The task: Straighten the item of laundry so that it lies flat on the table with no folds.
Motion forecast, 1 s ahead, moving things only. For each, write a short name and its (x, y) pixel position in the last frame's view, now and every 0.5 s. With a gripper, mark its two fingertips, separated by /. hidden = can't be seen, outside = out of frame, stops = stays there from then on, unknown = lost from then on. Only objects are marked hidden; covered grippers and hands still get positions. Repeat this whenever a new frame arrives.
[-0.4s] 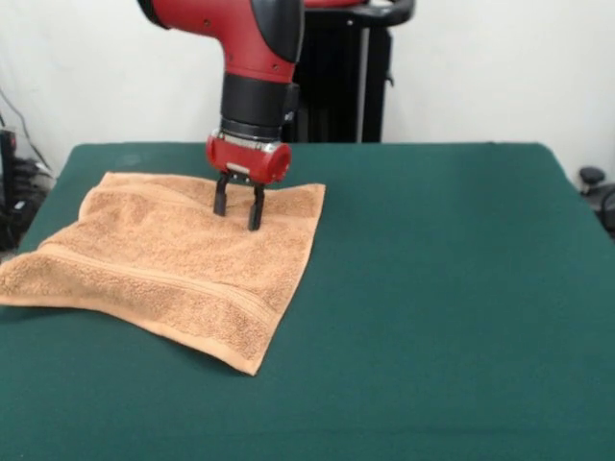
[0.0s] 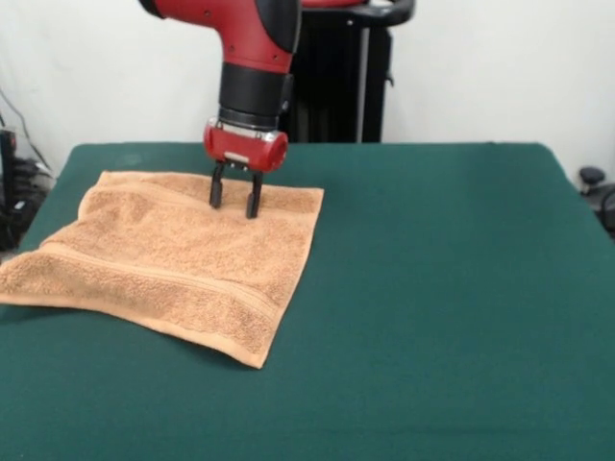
gripper: (248, 218)/(222, 211) (249, 211)/(222, 203) (256, 208)/(229, 200)

